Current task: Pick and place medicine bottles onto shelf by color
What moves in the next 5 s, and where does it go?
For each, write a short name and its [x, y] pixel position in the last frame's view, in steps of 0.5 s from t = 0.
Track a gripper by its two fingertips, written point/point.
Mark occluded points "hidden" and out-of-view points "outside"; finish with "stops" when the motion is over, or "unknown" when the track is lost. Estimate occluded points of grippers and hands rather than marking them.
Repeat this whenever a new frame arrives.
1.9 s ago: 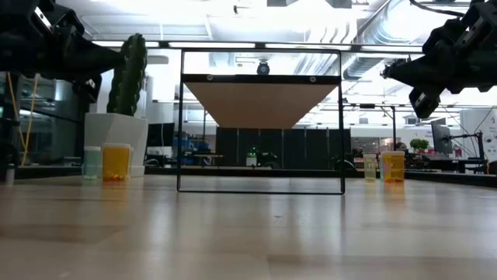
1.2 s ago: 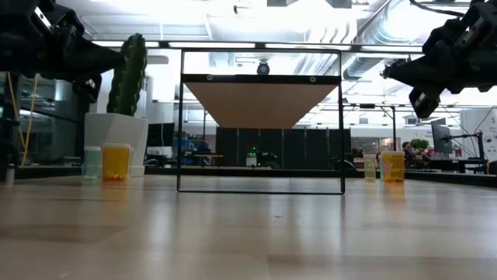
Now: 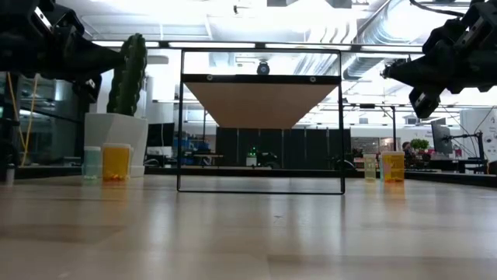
robot's left gripper: [124, 59]/[124, 59] [124, 59]/[124, 59] [124, 59]/[124, 59] [124, 59]/[124, 59] [124, 59]/[124, 59] [124, 59]/[124, 59] [124, 59]/[124, 59] [124, 59]/[124, 59] [124, 59]/[124, 59] [124, 59]/[124, 59] [128, 10]/[126, 2]

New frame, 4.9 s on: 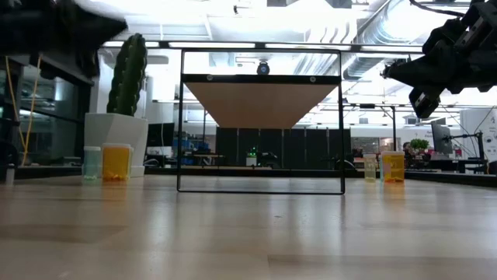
orange medicine bottle: [116, 162] [116, 162] [116, 162] [116, 162] [116, 162] [114, 161] [111, 160] [111, 151] [158, 73] [198, 45] hidden
robot's left gripper: [126, 18]/[125, 14] [141, 49]/[140, 36] [126, 111]/[135, 109] [116, 142]/[127, 145] [112, 150]/[123, 153] [116, 155]/[126, 160] [115, 156]/[122, 159] [113, 144]/[119, 142] [162, 65]/[169, 56] [210, 54]/[218, 52] [231, 90]/[239, 90]

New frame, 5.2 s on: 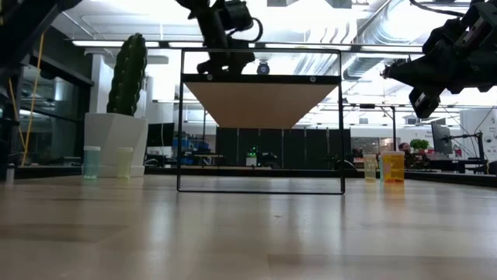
robot's left gripper: [228, 96]/[236, 96] [226, 99]/[235, 97] [223, 103]/[231, 102] [224, 102]/[236, 101] [229, 91]/[242, 89] [242, 23]/[254, 12] outside outside outside stops
robot's right gripper: [389, 76]/[389, 76] [389, 76]/[389, 76] [389, 76]/[389, 76] [389, 76]/[389, 76] [389, 76]/[389, 76] [389, 76]/[389, 76] [405, 66]/[405, 66] [411, 66]/[411, 66] [380, 47]/[380, 47] [369, 82]/[379, 87] [385, 137]/[405, 135]

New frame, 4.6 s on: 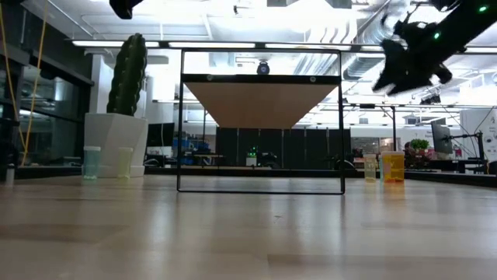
orange medicine bottle: [393, 166] [393, 166] [393, 166] [394, 166] [404, 154] [389, 99] [359, 47] [328, 27] [284, 52] hidden hidden
robot's right gripper: [374, 97]/[389, 101] [385, 140]/[406, 138] [383, 160]/[401, 156] [381, 164]/[397, 160] [396, 160]/[407, 158] [383, 93]/[385, 102] [342, 5]/[336, 19] [324, 21]/[324, 28] [268, 57]/[272, 57] [249, 96]/[254, 94] [247, 102]/[252, 101]

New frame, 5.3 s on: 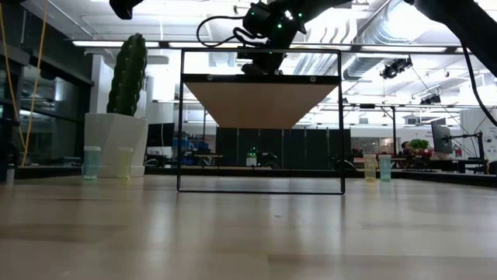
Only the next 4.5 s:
robot's right gripper: [247, 102]/[252, 100] [246, 101]/[251, 100] [244, 101]/[252, 99] [244, 87]/[252, 84] [270, 103]/[275, 104] [269, 88]/[278, 89] [268, 104]/[281, 104] [269, 109]/[271, 109] [263, 106]/[263, 106] [256, 104]/[256, 104]

